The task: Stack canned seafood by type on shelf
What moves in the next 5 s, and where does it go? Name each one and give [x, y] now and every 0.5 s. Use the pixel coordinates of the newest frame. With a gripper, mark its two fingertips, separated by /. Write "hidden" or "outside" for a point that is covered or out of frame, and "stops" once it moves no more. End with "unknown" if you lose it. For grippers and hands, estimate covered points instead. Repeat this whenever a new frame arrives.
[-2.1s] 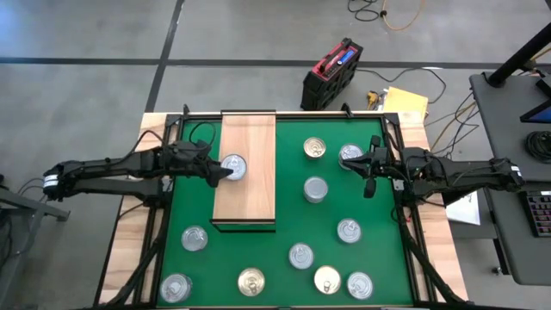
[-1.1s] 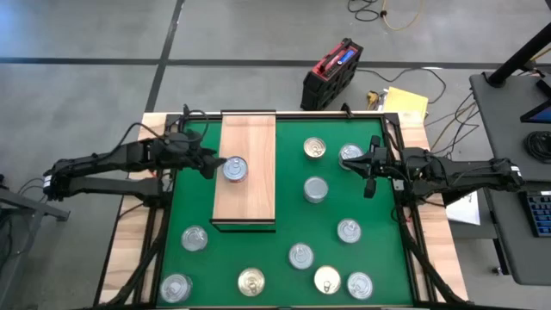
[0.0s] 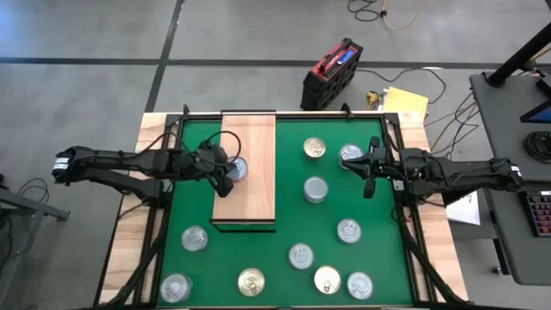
robot's left gripper: [235, 166]/[235, 166] [233, 163]/[233, 163] [234, 163]/[234, 163] [240, 164]/[240, 164] [247, 183]/[247, 183] [245, 188]/[245, 188] [245, 189]/[245, 189] [247, 190]/[247, 190] [248, 190]/[248, 190] [248, 185]/[248, 185] [244, 184]/[244, 184]
robot's right gripper: [339, 165]/[339, 164] [339, 164]/[339, 164] [339, 164]/[339, 164] [338, 164]/[338, 164] [325, 168]/[325, 168] [318, 184]/[318, 184] [318, 189]/[318, 189] [329, 202]/[329, 202] [340, 215]/[341, 215] [351, 216]/[351, 216] [347, 212]/[348, 212]

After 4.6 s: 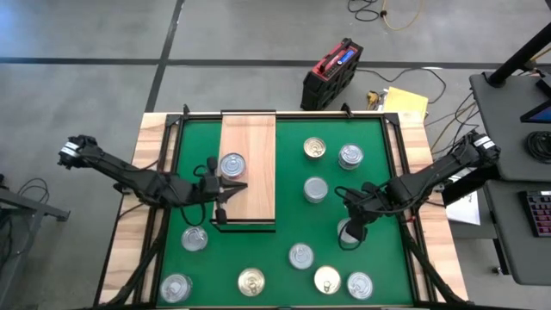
robot's right gripper: [350, 216]/[350, 216] [346, 208]/[346, 208] [343, 195]/[343, 195] [339, 187]/[339, 186] [331, 180]/[331, 180] [330, 181]/[332, 178] [323, 186]/[331, 174] [312, 191]/[316, 176] [313, 192]/[316, 179] [313, 191]/[316, 182] [316, 189]/[317, 187]

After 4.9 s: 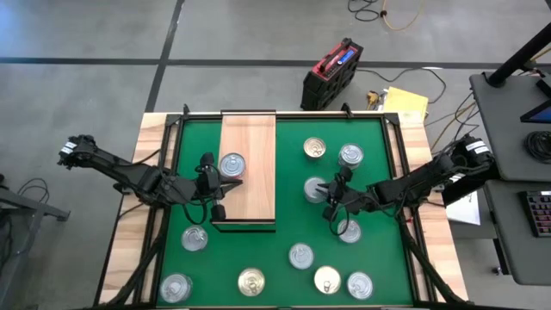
robot's right gripper: [316, 188]/[317, 186] [321, 189]/[321, 189] [323, 190]/[323, 190] [325, 190]/[325, 190] [320, 190]/[320, 189] [330, 186]/[330, 186] [328, 188]/[328, 188] [330, 190]/[330, 190] [331, 192]/[331, 192] stops

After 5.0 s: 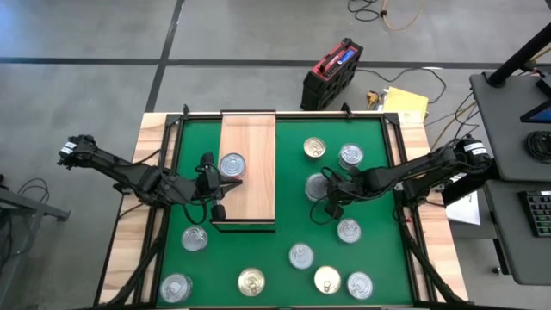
small silver can: [318, 183] [305, 165] stops
robot's right gripper: [333, 194]/[333, 193] [333, 193]/[333, 193] [321, 185]/[321, 184] [315, 176]/[315, 175] [324, 194]/[324, 194] [323, 192]/[323, 191] [325, 193]/[325, 193] stops

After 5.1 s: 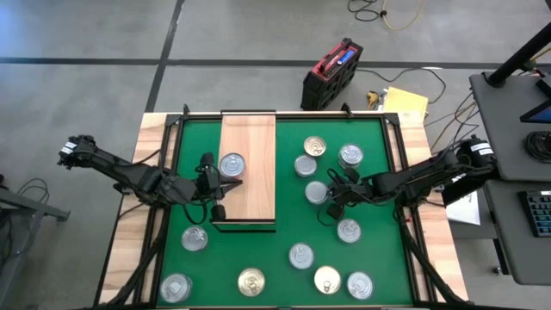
robot's left gripper: [242, 182]/[242, 182] [242, 182]/[242, 182] [242, 182]/[242, 182] [242, 182]/[242, 182] [242, 182]/[242, 182] [242, 182]/[242, 182] [242, 182]/[242, 182] [250, 186]/[250, 186] [268, 193]/[268, 193] stops
robot's right gripper: [329, 195]/[329, 195] [329, 195]/[329, 195] [331, 197]/[331, 197] [332, 196]/[332, 196] [322, 193]/[322, 193] [318, 187]/[318, 186] [321, 186]/[321, 186] [322, 189]/[322, 189] [324, 195]/[324, 194] stops

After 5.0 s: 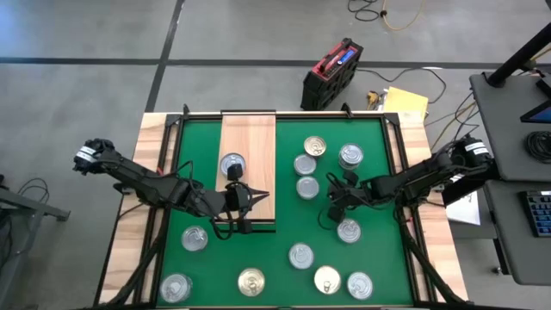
small silver can: [307, 188] [307, 188] [307, 188] [310, 194] [313, 199] [314, 198] [318, 197] stops
robot's left gripper: [269, 193]/[269, 193] [276, 198]/[276, 198] [288, 202]/[288, 202] [293, 205]/[293, 205] [293, 205]/[293, 205] [293, 205]/[293, 205] [292, 205]/[292, 205] [291, 206]/[291, 206] [291, 206]/[291, 206] [285, 202]/[285, 202] [275, 196]/[275, 196]
robot's right gripper: [327, 195]/[327, 195] [313, 186]/[313, 186] [309, 188]/[309, 188] [312, 197]/[312, 197] [318, 205]/[318, 204] [323, 201]/[323, 201] [324, 198]/[324, 197] [329, 199]/[329, 199] stops

